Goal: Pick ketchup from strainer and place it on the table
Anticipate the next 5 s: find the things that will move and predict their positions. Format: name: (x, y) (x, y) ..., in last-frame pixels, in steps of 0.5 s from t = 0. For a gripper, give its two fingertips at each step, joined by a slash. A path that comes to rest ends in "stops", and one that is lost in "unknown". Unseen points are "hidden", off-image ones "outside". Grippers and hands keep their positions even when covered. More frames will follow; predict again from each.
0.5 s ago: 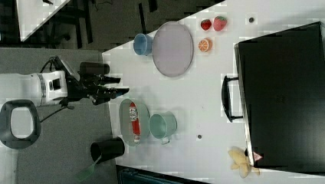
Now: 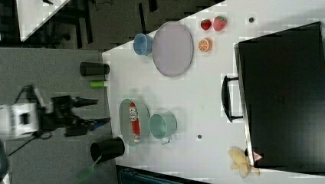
red ketchup bottle: (135, 121) (135, 121) (135, 121) (135, 121) (135, 121) (135, 121) (135, 121) (134, 122) (115, 119) (97, 115) (122, 88)
black two-finger gripper: (98, 102)/(110, 120) (99, 110)/(110, 122) (101, 118)/(110, 123) (102, 126)/(110, 125) (125, 128)/(131, 127) (132, 126)/(138, 125) (133, 121)/(138, 121) (133, 119)/(138, 119) (115, 117)/(120, 116) (97, 114)/(103, 113) (124, 88)/(129, 87)

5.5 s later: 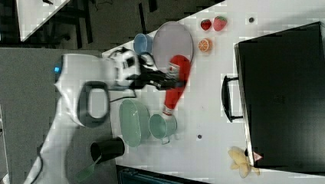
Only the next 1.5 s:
red ketchup bottle: (176, 82) (191, 95) (191, 99) (191, 101)
black two-finger gripper: (179, 84)/(185, 84) (192, 96)/(198, 96) (191, 101)/(197, 100) (191, 103)/(196, 102)

